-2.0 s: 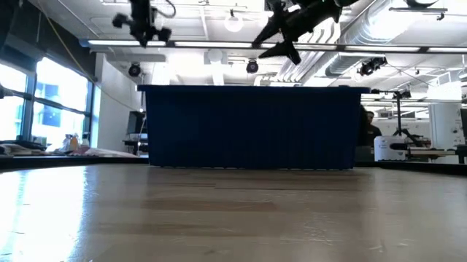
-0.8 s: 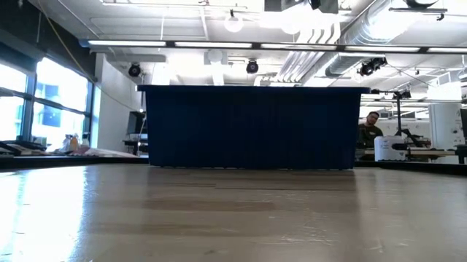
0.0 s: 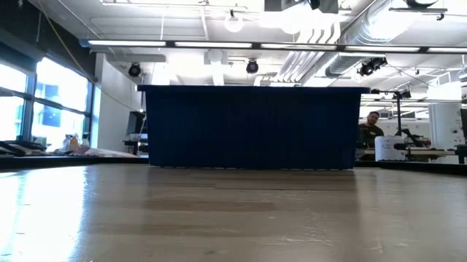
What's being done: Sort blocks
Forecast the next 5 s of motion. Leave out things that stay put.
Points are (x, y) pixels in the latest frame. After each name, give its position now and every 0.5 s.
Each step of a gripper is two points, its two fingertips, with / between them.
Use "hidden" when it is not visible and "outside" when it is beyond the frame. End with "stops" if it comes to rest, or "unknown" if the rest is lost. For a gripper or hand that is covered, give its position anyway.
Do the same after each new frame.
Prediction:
robot's left gripper: outside outside outside outside outside outside outside (18, 44)/(18, 44) (44, 71)/(44, 71) (61, 79)/(61, 79) (67, 118)/(67, 118)

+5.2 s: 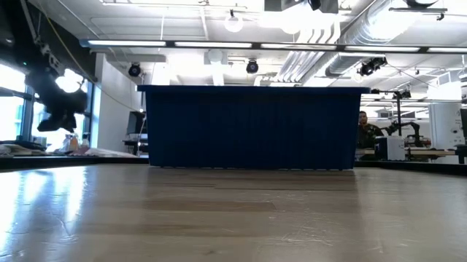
translucent purple-edged zipper pouch of blocks: (97, 153) (97, 153) (97, 153) (97, 153) (95, 152) (92, 142) (95, 123) (86, 98) (74, 68) (82, 60) (75, 60)
robot's left gripper: (76, 127)/(74, 130) (92, 137)/(88, 145) (92, 142)/(88, 150) (93, 144)/(89, 152) (92, 150)/(91, 150) (87, 132)/(87, 132) (101, 81)/(101, 81) (92, 43)/(92, 43) (82, 0)/(82, 0) outside outside

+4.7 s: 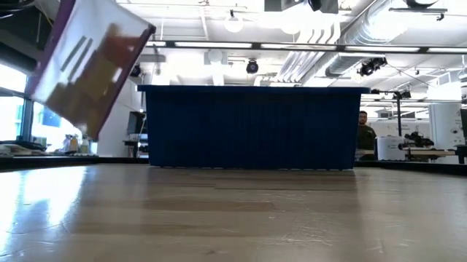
translucent purple-edged zipper pouch of blocks: (88, 62) (71, 60) (72, 60) (74, 61) (79, 61) (84, 56) (82, 63) (69, 71) (80, 87) (110, 106) (135, 130)

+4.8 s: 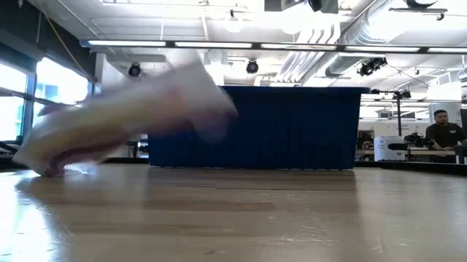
translucent purple-edged zipper pouch of blocks: (128, 116) (147, 149) (155, 162) stops
robot's left gripper: outside outside outside outside outside outside outside outside (132, 3)/outside (152, 60)/(151, 59) (182, 132)/(182, 133)
robot's right gripper: outside outside outside outside outside outside outside outside outside (249, 58)/(252, 68) (253, 111)/(256, 113)

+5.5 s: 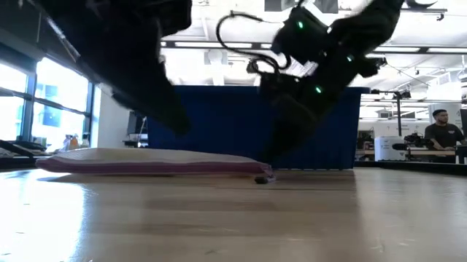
translucent purple-edged zipper pouch of blocks: (155, 162) (159, 163) (163, 163) (168, 163) (168, 163) (168, 164) (168, 164) (169, 164) (171, 165) (172, 165) (178, 166)
robot's left gripper: (188, 125)/(188, 118) (208, 127)/(213, 122) (228, 120)/(233, 116) (275, 152)/(283, 149) (266, 192)/(274, 193) (273, 131)/(281, 127) (285, 182)/(293, 182) (218, 222)/(217, 227) (222, 187)/(221, 192) (223, 188)/(222, 193) (189, 191)/(188, 197)
robot's right gripper: (256, 171)/(259, 170) (276, 154)/(274, 153) (249, 190)/(250, 188) (276, 195)/(275, 194) (276, 195)/(275, 194) (273, 193)/(272, 192) (272, 191)/(270, 191) (275, 193)/(273, 192) (276, 185)/(273, 185) (286, 203)/(281, 200) (307, 216)/(299, 212)

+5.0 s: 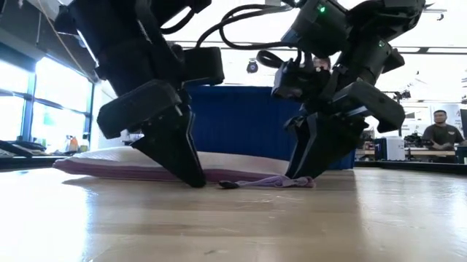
translucent purple-edged zipper pouch of blocks: (178, 166) (178, 166) (172, 166) (170, 166) (170, 166) (170, 166) (193, 167) (231, 169) (257, 171) (235, 172) (226, 172)
robot's left gripper: (189, 191)/(188, 197) (262, 170)/(266, 171) (235, 188)/(236, 190) (238, 161)/(239, 162) (266, 175)/(269, 175) (203, 220)/(203, 223) (189, 201)/(189, 205) (147, 195)/(145, 199) (46, 170)/(44, 174) (58, 113)/(54, 114) (110, 98)/(105, 95)
robot's right gripper: (307, 216)/(299, 212) (301, 214)/(294, 210) (298, 213)/(292, 209) (296, 211)/(289, 208) (295, 211)/(289, 208) (295, 211)/(289, 208) (313, 219)/(303, 215) (352, 223)/(333, 217) (427, 219)/(396, 213) (407, 109)/(379, 108) (380, 171)/(349, 157)

